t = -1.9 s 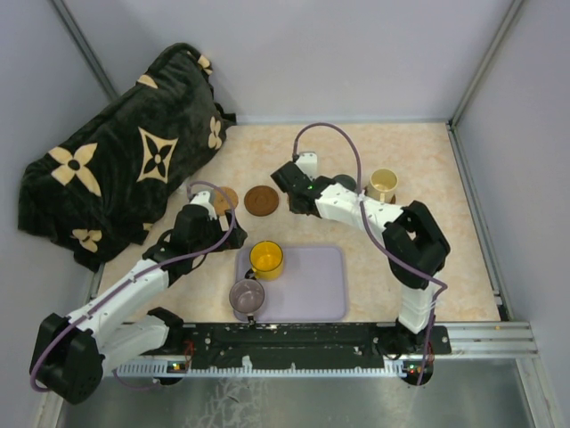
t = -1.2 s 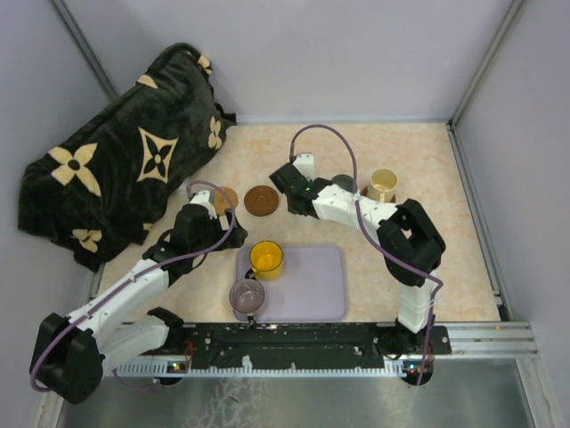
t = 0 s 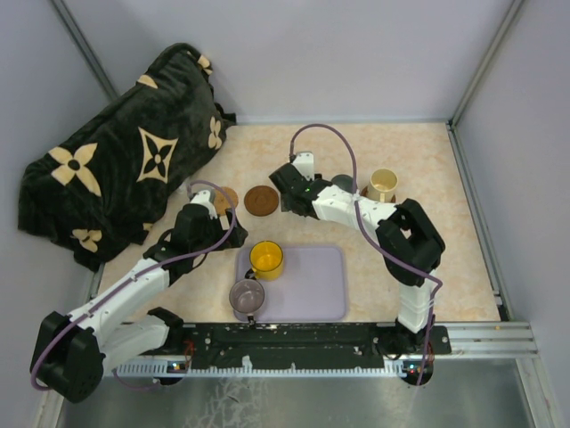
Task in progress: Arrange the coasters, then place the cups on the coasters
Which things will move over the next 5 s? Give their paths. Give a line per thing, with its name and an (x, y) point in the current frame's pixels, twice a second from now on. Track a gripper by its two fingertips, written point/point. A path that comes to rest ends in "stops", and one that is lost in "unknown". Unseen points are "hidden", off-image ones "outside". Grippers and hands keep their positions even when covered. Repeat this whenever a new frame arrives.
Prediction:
robot's left gripper: (219, 235)/(246, 232) (218, 231)/(245, 229) (222, 238)/(248, 240) (238, 246)/(259, 253) (239, 237)/(257, 251) (239, 245)/(256, 261) (241, 248)/(259, 261) (244, 260)/(264, 270) (241, 266)/(262, 273) (244, 268)/(261, 273) (252, 273)/(264, 277)
robot's right gripper: (292, 203)/(312, 202) (297, 190)/(321, 190) (312, 202)/(337, 203) (320, 201)/(345, 203) (326, 206)/(351, 208) (328, 208)/(354, 210) (327, 209)/(352, 211) (327, 212)/(353, 213) stops

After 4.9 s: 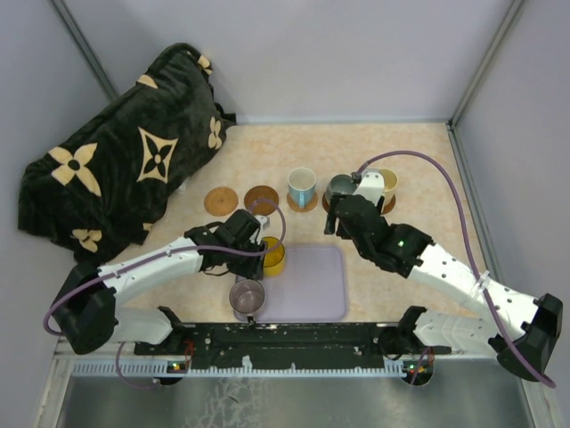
yellow glass mug: (269, 256) (271, 254) (269, 249) (262, 233) (259, 208) (252, 192) (257, 189) stops
robot's left gripper: (251, 274)/(263, 277) (255, 274)/(264, 277) (260, 272)/(264, 273) (254, 257)/(259, 258) (255, 236)/(260, 237) (239, 217)/(244, 217) (252, 218)/(257, 218) (255, 215)/(260, 215) stops
robot's right gripper: (329, 215)/(355, 216) (328, 216)/(353, 217) (327, 220)/(352, 221) (330, 231)/(352, 231) (340, 257)/(358, 257) (338, 263)/(352, 263) (336, 265)/(350, 265) (338, 271)/(350, 271) (341, 274)/(346, 274) (345, 280)/(346, 280) (345, 285)/(345, 285)

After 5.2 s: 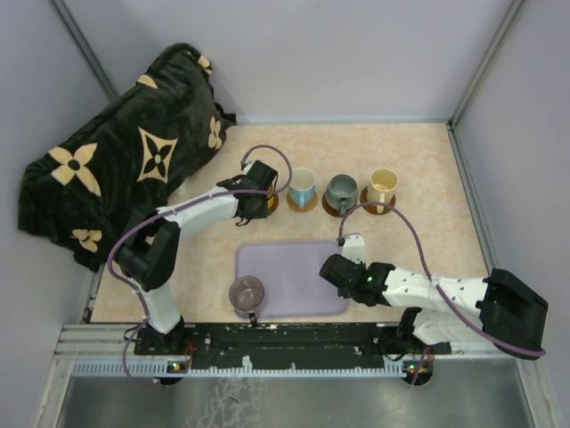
robot's left gripper: (256, 214)/(261, 214) (258, 213)/(262, 212) (256, 212)/(261, 212) (256, 211)/(262, 211) (256, 209)/(263, 208) (255, 211)/(262, 210) (252, 213)/(260, 212) (243, 208)/(267, 205) (229, 212)/(256, 210) (240, 246)/(266, 246) (245, 275)/(272, 278)
robot's right gripper: (345, 285)/(345, 284) (344, 285)/(345, 285) (344, 285)/(345, 284) (343, 284)/(344, 284) (341, 283)/(341, 283) (341, 283)/(341, 283) (340, 283)/(341, 283) (340, 285)/(342, 285) (343, 286)/(348, 285) (343, 289)/(345, 289) (341, 299)/(347, 298)

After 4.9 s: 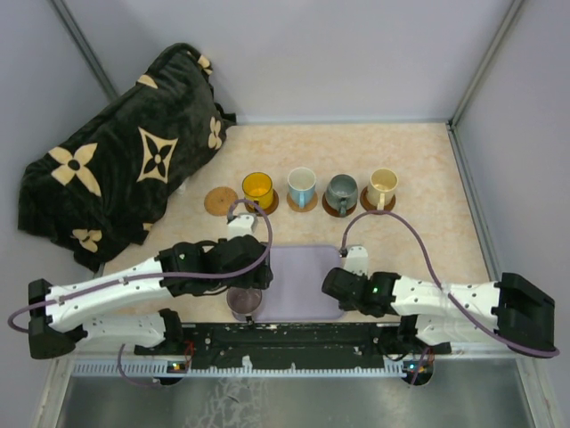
purple glass mug: (245, 300) (245, 300) (246, 300) (246, 299) (246, 298) (246, 296) (248, 290) (251, 286) (257, 273) (235, 245) (218, 218)
robot's left gripper: (245, 272)/(272, 275) (241, 289)/(266, 293) (237, 313)/(262, 318) (232, 319)/(255, 321) (235, 318)/(260, 320) (236, 317)/(258, 318) (244, 318)/(252, 318) (245, 315)/(251, 316) (256, 298)/(261, 299) (234, 264)/(240, 264) (211, 232)/(217, 231)
robot's right gripper: (342, 298)/(345, 297) (338, 285)/(356, 284) (341, 274)/(356, 273) (337, 273)/(352, 272) (337, 278)/(352, 277) (339, 279)/(353, 278) (339, 280)/(353, 279) stops

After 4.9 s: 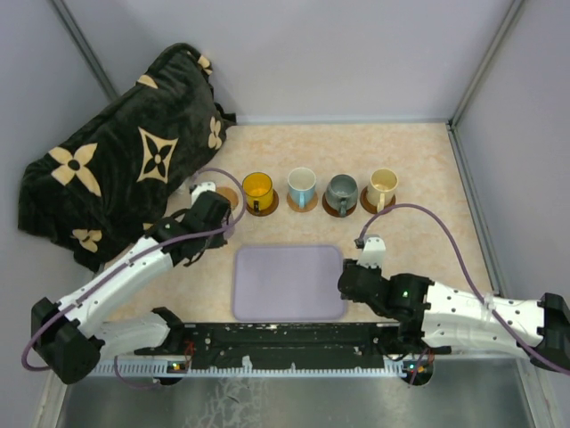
purple glass mug: (218, 222) (216, 192) (217, 182) (216, 187) stops
robot's left gripper: (213, 236)/(219, 235) (213, 213)/(218, 213) (214, 200)/(219, 199) (212, 204)/(217, 203) (212, 206)/(217, 205) (213, 206)/(218, 206) (214, 209)/(219, 208) (214, 208)/(219, 207) (214, 209)/(219, 208) (207, 209)/(224, 207) (205, 211)/(223, 208)

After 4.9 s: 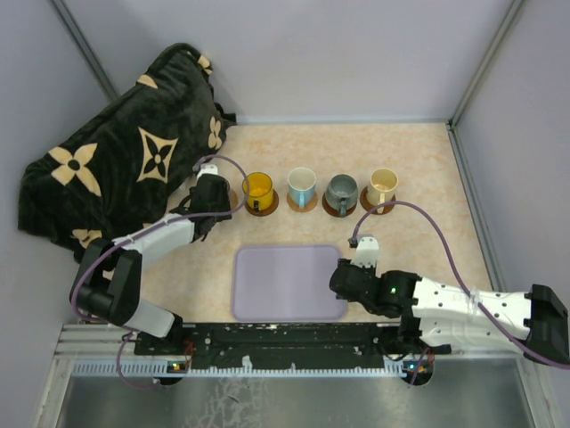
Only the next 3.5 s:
robot's left gripper: (206, 210)/(224, 208) (204, 218)/(222, 216) (202, 221)/(220, 218) (198, 220)/(217, 217) (198, 217)/(221, 213) (185, 209)/(215, 203) (167, 224)/(199, 214) (135, 235)/(167, 217)
robot's right gripper: (338, 283)/(353, 282) (337, 282)/(352, 282) (335, 282)/(350, 281) (335, 282)/(350, 282) (335, 280)/(359, 279) (363, 249)/(389, 256) (399, 226)/(425, 241) (425, 222)/(451, 241)

